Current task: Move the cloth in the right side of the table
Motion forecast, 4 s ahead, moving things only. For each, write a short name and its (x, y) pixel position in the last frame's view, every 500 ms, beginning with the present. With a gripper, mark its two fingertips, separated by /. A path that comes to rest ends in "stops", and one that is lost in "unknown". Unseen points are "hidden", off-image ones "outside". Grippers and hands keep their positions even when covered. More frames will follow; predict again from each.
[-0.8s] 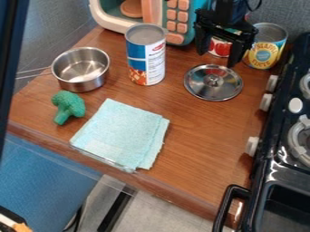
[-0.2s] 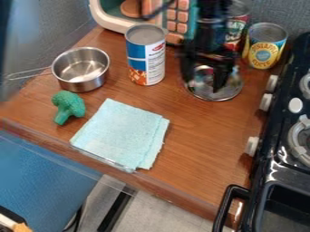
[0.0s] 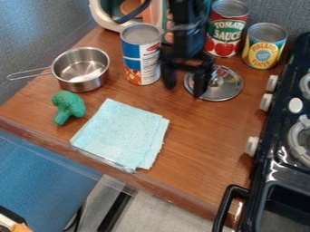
light blue cloth: (122, 135) (122, 135) (122, 135) (122, 135) (123, 135) (124, 134) (162, 149) (199, 164) (200, 163)
black robot gripper: (170, 88)/(198, 96) (149, 101)/(175, 116) (131, 110)/(156, 130) (114, 113)/(140, 133) (101, 118)/(128, 137) (100, 128)/(128, 144) (138, 141)/(168, 161) (175, 152)/(209, 174) (177, 146)/(213, 168)

